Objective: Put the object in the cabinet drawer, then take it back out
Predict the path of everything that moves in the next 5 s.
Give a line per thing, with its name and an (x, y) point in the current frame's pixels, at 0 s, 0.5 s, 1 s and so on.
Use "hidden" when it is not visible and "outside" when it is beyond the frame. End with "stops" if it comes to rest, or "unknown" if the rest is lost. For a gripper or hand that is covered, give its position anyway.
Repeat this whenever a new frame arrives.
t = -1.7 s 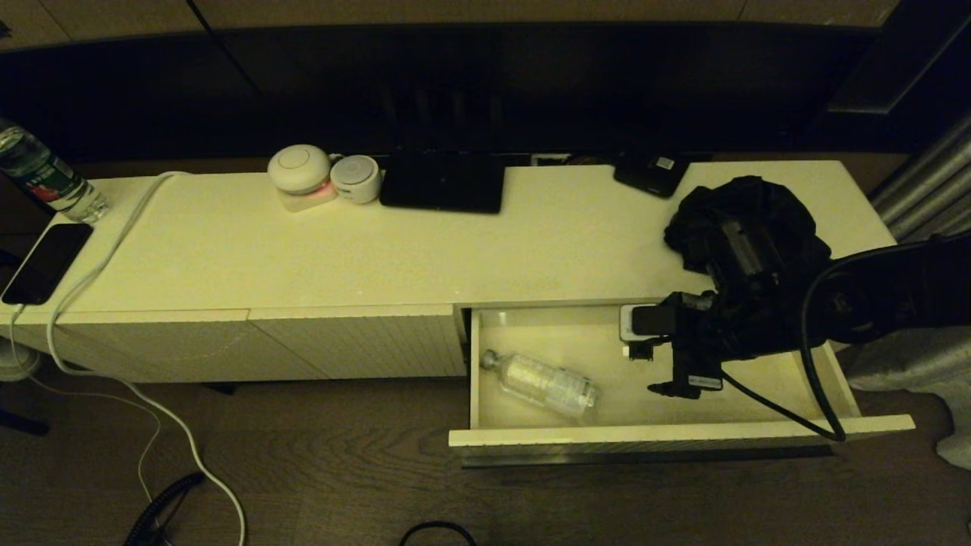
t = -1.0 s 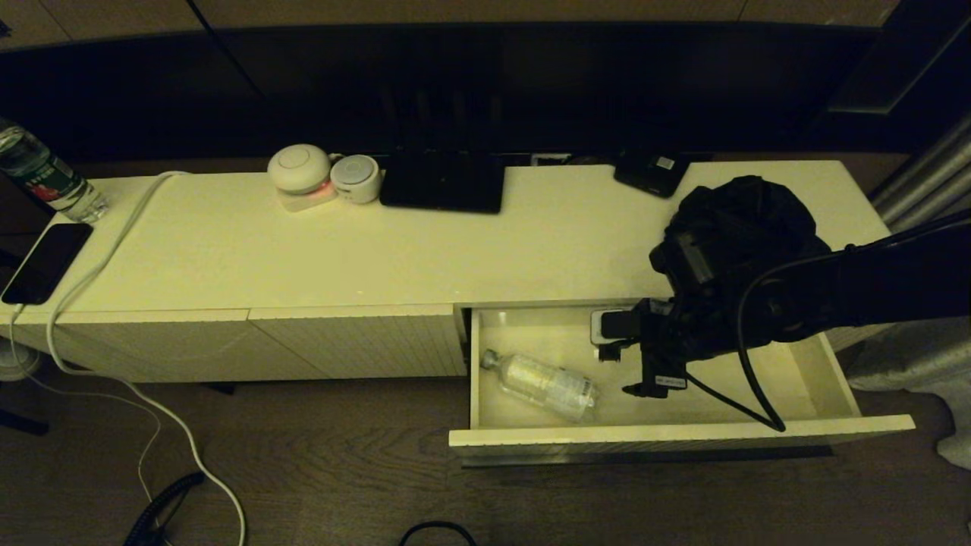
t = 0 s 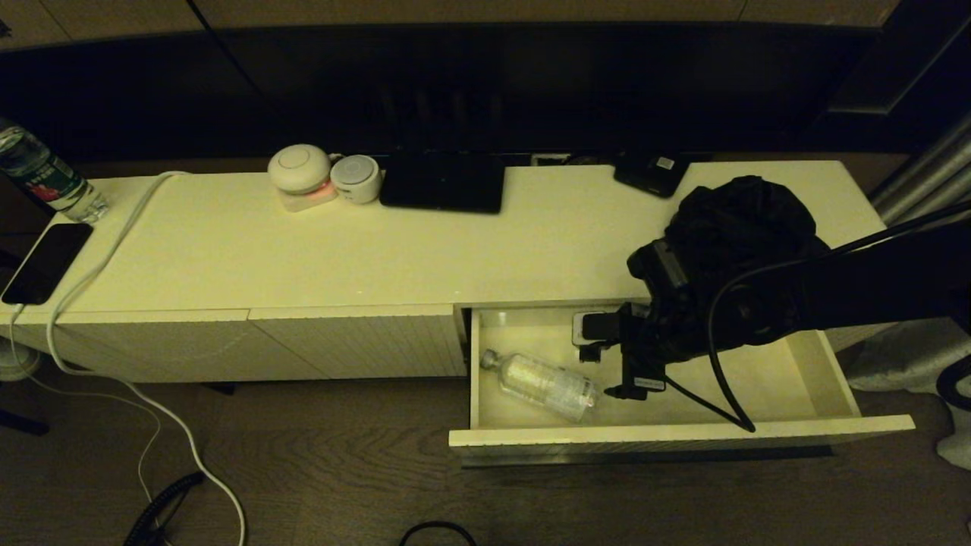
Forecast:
robot's right gripper: (615, 355) (608, 349) (596, 338) (571, 336) (561, 333) (557, 329) (562, 334) (558, 335) (553, 324) (554, 321) (569, 328)

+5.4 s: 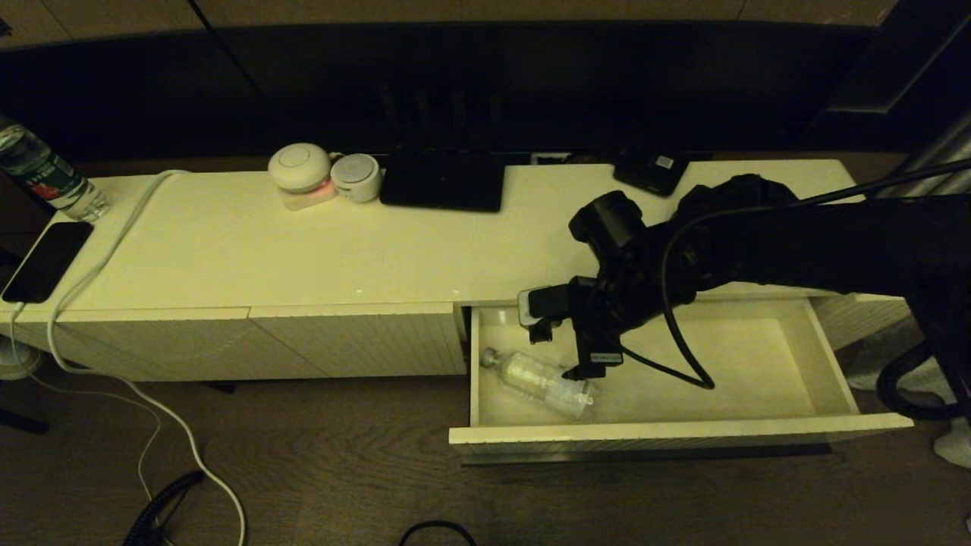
robot's right gripper: (564, 330) (551, 330) (546, 333) (544, 343) (542, 353) (539, 357) (533, 358) (528, 355) (524, 358) (523, 361) (521, 365)

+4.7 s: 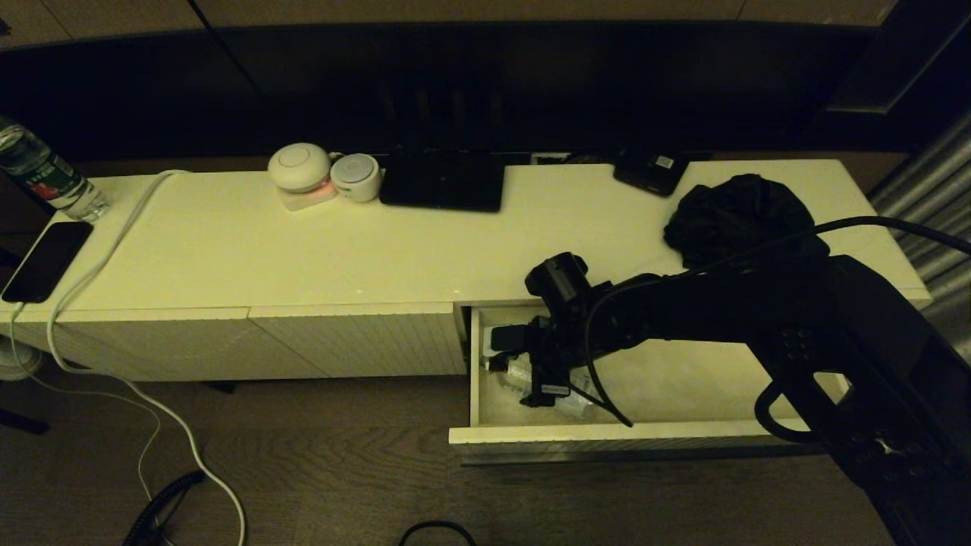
clear plastic bottle with grey cap: (540, 384) (541, 379) (542, 376) (542, 376) (545, 377) (557, 371) (585, 357) (640, 337) (650, 269) (639, 218) (629, 194)
robot's right gripper: (523, 362) (520, 366) (521, 366) (521, 367) (523, 367) (538, 360) (556, 346) (603, 329) (637, 238) (632, 167) (626, 158)

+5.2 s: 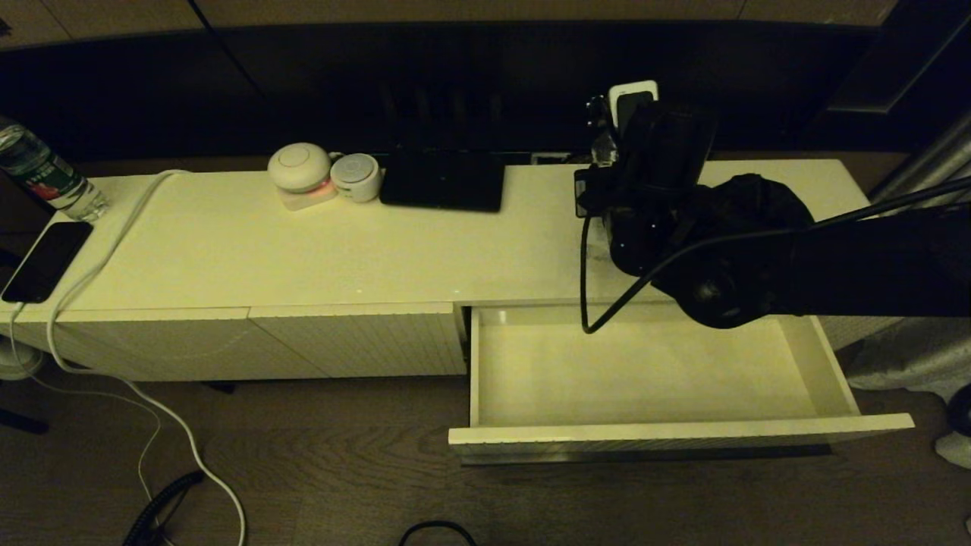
clear plastic bottle with grey cap: (625, 185) (639, 165) (636, 164) (632, 165) (616, 182) (612, 182) (616, 193) stops
robot's right gripper: (615, 163) (637, 143) (635, 158) (627, 146) (610, 171) (604, 175) (609, 165) (611, 162) (625, 158) (652, 151) (700, 199)

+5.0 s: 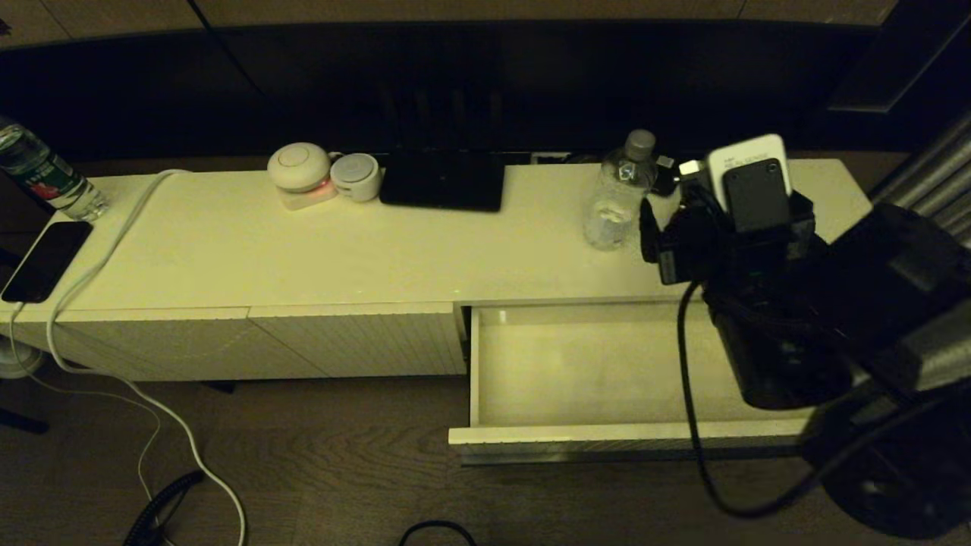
white cabinet drawer: (657, 379) (657, 379) (657, 379) (657, 379) (657, 379) (657, 379) (656, 378) (654, 366) (648, 336) (642, 313) (638, 295)
robot's right gripper: (700, 199) (795, 347) outside outside outside (678, 507) (669, 462) (661, 430) (647, 392) (641, 357) (633, 339)

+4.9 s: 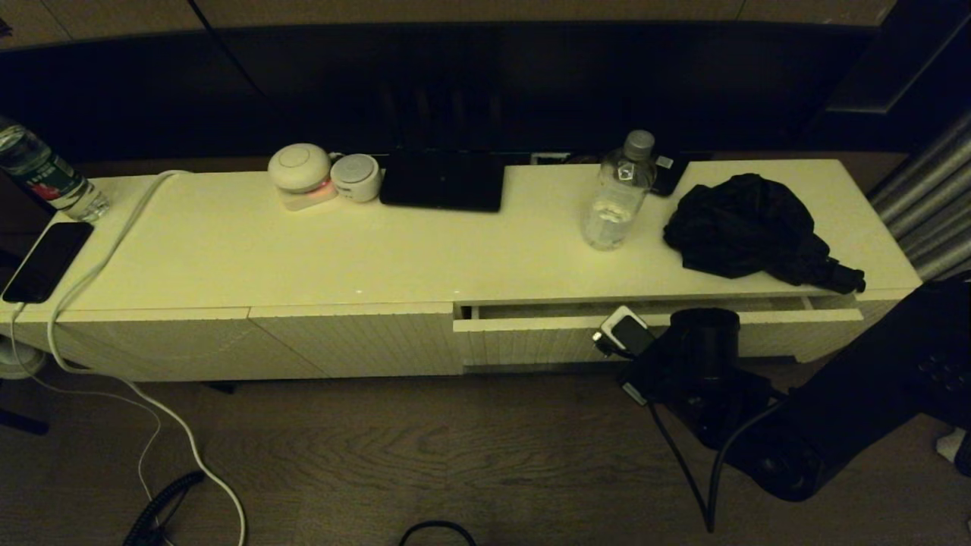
robot's right gripper: (634, 342) (634, 330) (641, 322) (680, 327) (869, 305) outside stops

